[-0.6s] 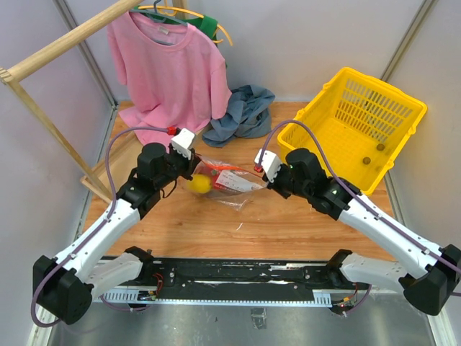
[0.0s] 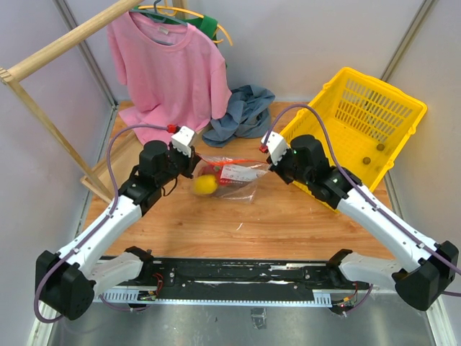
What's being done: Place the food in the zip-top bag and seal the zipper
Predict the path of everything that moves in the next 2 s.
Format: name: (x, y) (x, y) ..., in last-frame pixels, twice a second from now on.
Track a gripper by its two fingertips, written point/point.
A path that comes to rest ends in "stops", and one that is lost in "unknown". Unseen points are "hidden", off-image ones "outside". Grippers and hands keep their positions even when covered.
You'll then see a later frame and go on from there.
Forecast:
clear zip-top bag with food: (228, 178) (226, 173) (230, 192) (235, 202) (235, 202)
robot's left gripper: (200, 156)/(200, 156) (201, 156)/(201, 156) (196, 193)/(205, 194) (171, 177)/(191, 177) (137, 165)/(161, 166)
robot's right gripper: (275, 165)/(275, 164) (269, 162)/(270, 161) (264, 203)/(269, 196) (283, 188)/(306, 170) (347, 172)/(383, 174)

